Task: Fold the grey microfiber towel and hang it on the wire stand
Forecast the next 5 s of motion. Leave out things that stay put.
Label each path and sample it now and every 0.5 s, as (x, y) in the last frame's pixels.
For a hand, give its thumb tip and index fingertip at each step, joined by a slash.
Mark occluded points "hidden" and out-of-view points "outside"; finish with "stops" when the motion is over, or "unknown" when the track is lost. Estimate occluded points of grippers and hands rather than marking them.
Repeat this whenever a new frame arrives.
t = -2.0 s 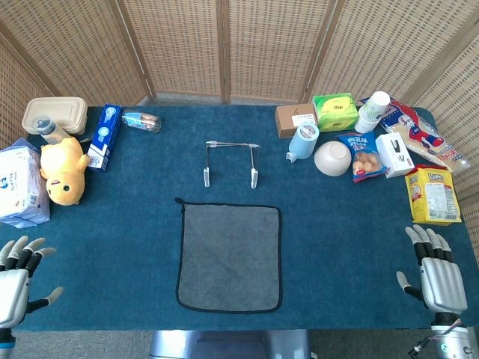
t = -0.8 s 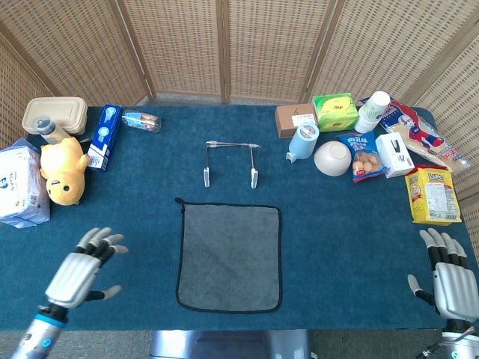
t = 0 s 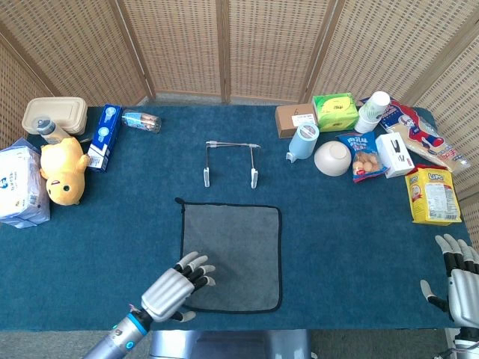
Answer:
grey and blue microfiber towel: (230, 257) (230, 257) (230, 257) (230, 257) (230, 257) (230, 255) (230, 254) (231, 250) (231, 242) (232, 236) (232, 233)
left robot hand: (195, 314)/(214, 283) (214, 320)/(233, 292) (221, 315)/(239, 287) (223, 314)/(242, 287) (224, 309)/(239, 285) (225, 299)/(234, 284) (225, 295)/(228, 289) (222, 283)/(225, 277) (220, 254)/(222, 248) (225, 233)/(228, 227) (230, 223)/(232, 218)
right robot hand: (422, 281)/(436, 236) (431, 283)/(448, 239) (436, 283)/(452, 239) (437, 284)/(454, 240) (439, 285)/(457, 241) (440, 286)/(458, 242) (444, 286)/(463, 243) (441, 285)/(460, 242) (443, 285)/(463, 243) (448, 289)/(470, 245) (454, 291)/(477, 248)

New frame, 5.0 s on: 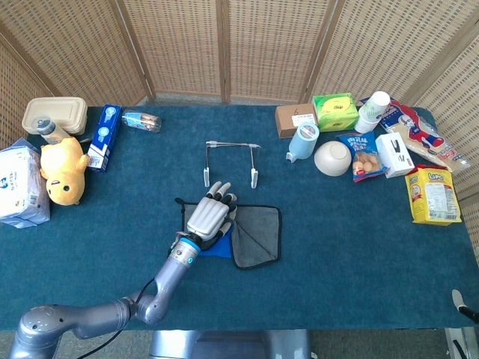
left robot hand: (230, 223)/(232, 218) (233, 222)/(237, 215) (231, 224)/(244, 190) (224, 233)/(236, 204) (203, 242)/(214, 218) (199, 242)/(210, 218) (195, 245)/(207, 221) (199, 243)/(211, 220) (201, 240)/(209, 224) (201, 235)/(204, 229) (196, 230)/(198, 225)
right robot hand: (454, 291)/(477, 248) (456, 292)/(478, 249) (454, 290)/(476, 247) (445, 286)/(466, 243) (435, 283)/(454, 239) (435, 283)/(453, 239) (433, 282)/(451, 239) (437, 284)/(457, 241) (439, 284)/(460, 242) (442, 286)/(463, 244) (442, 287)/(463, 244)

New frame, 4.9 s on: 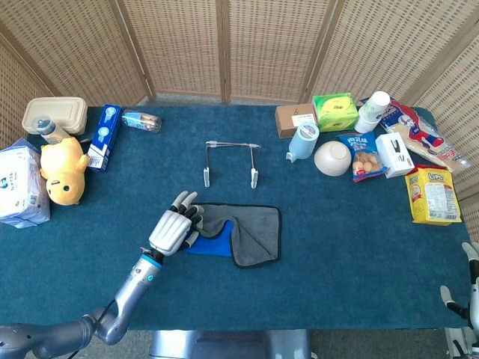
left robot hand: (198, 232)/(200, 227) (189, 222)/(192, 218) (189, 221)/(191, 212) (187, 221)/(192, 191) (186, 215)/(191, 185) (182, 211)/(185, 180) (195, 222)/(200, 188) (201, 221)/(204, 201) (199, 218)/(199, 209) (195, 213)/(193, 209) (197, 210)/(198, 196)
right robot hand: (442, 286)/(463, 244) (442, 287)/(463, 245) (444, 289)/(464, 245) (444, 289)/(464, 246) (446, 290)/(467, 248) (445, 290)/(467, 247) (447, 291)/(469, 248) stops

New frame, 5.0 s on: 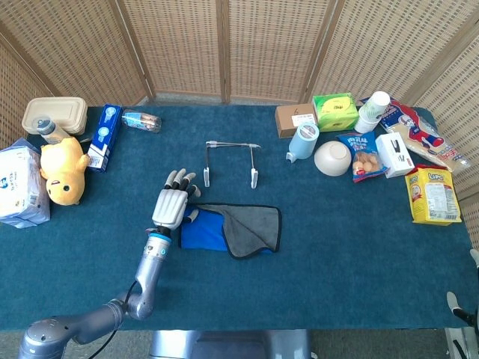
left robot hand: (197, 210)/(198, 196) (204, 217)/(207, 179) (172, 232)/(177, 196) (126, 247)/(128, 211) (90, 256)/(87, 224) (71, 257)/(64, 226) (67, 251)/(59, 220) (64, 250)/(55, 218) (63, 250)/(53, 219) stops
right robot hand: (449, 292)/(471, 251) (447, 291)/(469, 248) (416, 275)/(427, 231) (374, 264)/(375, 220) (333, 265)/(324, 223) (293, 272)/(275, 233) (270, 269)/(250, 233) (256, 266)/(233, 232) (248, 262)/(224, 229) (242, 258)/(219, 227) (242, 251)/(223, 223)

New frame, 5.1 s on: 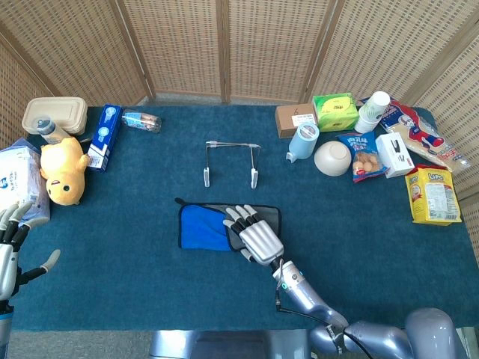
left robot hand: (59, 251)/(49, 219) (60, 251)/(49, 220) (60, 251)/(49, 220) (61, 252)/(50, 220) (67, 253)/(63, 222) (69, 248)/(65, 217) (65, 247)/(61, 217) stops
right robot hand: (242, 250)/(224, 222) (249, 241)/(235, 218) (263, 226)/(251, 201) (275, 215)/(265, 188) (281, 232)/(270, 203) (278, 245)/(264, 216) (273, 245)/(258, 217) (278, 243)/(263, 214) (267, 243)/(250, 214) (267, 244)/(251, 215) (277, 245)/(262, 213)

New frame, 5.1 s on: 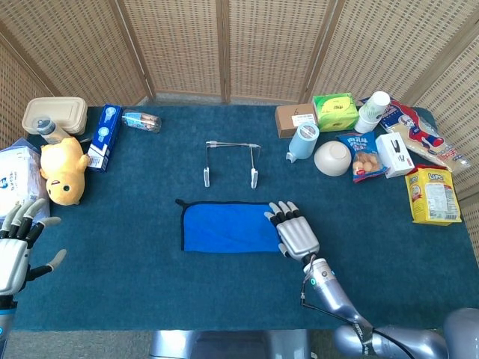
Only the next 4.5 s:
left robot hand: (65, 250)/(61, 219) (67, 249)/(64, 219) (80, 245)/(82, 221) (117, 229)/(129, 200) (152, 227)/(167, 204) (166, 228)/(181, 205) (176, 226)/(191, 203) (182, 227)/(199, 206) (185, 227)/(203, 206) (189, 227)/(207, 207)
right robot hand: (280, 245)/(265, 213) (286, 232)/(273, 198) (320, 218)/(314, 180) (344, 226)/(341, 185) (361, 229)/(362, 188) (369, 230)/(371, 189) (373, 230)/(377, 189) (379, 232)/(384, 190) (382, 233)/(388, 191) (384, 234)/(391, 191)

